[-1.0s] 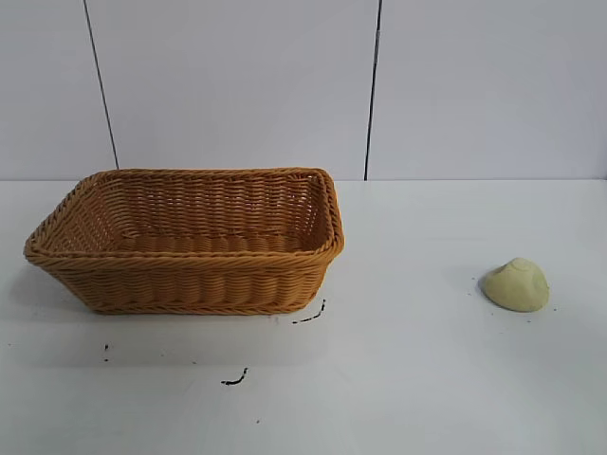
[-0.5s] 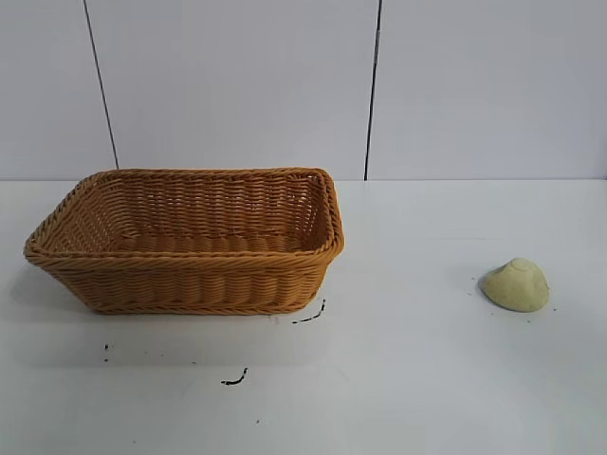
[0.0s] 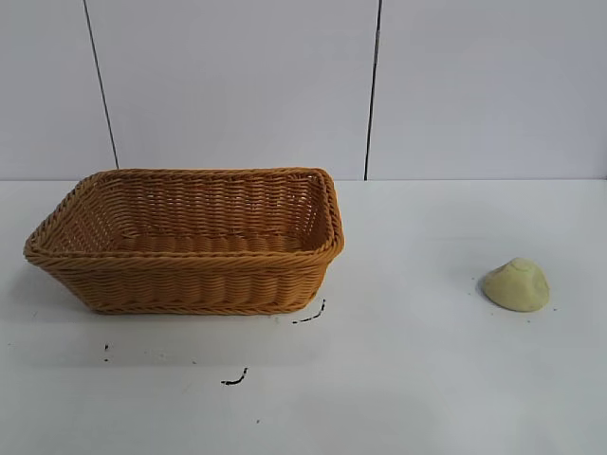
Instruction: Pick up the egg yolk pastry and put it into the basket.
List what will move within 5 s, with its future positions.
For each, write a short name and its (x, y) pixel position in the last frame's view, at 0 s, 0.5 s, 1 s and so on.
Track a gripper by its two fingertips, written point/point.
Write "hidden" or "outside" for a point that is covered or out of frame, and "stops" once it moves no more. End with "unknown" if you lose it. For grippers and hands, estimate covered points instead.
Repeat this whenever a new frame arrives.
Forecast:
pale yellow egg yolk pastry: (516, 285) (516, 285) (516, 285) (516, 285) (516, 285) (516, 285) (518, 279) (523, 231) (521, 132) (472, 94) (314, 99)
robot's right gripper: outside outside (559, 172)/outside (516, 201)/(564, 193) (509, 265)/(555, 256) (499, 287)/(544, 279) (512, 286)/(531, 283) (524, 230)/(537, 228) (527, 103)/(541, 101) (473, 96)/(486, 94) (312, 96)/(324, 93)

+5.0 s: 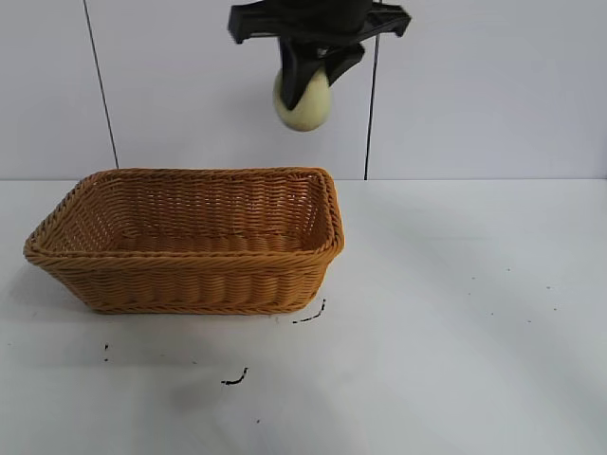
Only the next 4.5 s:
pale yellow egg yolk pastry: (302, 100) (234, 177) (218, 230) (216, 235) stops
robot's right gripper: (300, 102)/(311, 98) (222, 200)/(233, 196) (207, 232)/(239, 218) (220, 154)/(262, 140) (333, 117)/(374, 108) (483, 116)/(527, 111) (526, 147)/(575, 140) (574, 115)/outside outside outside

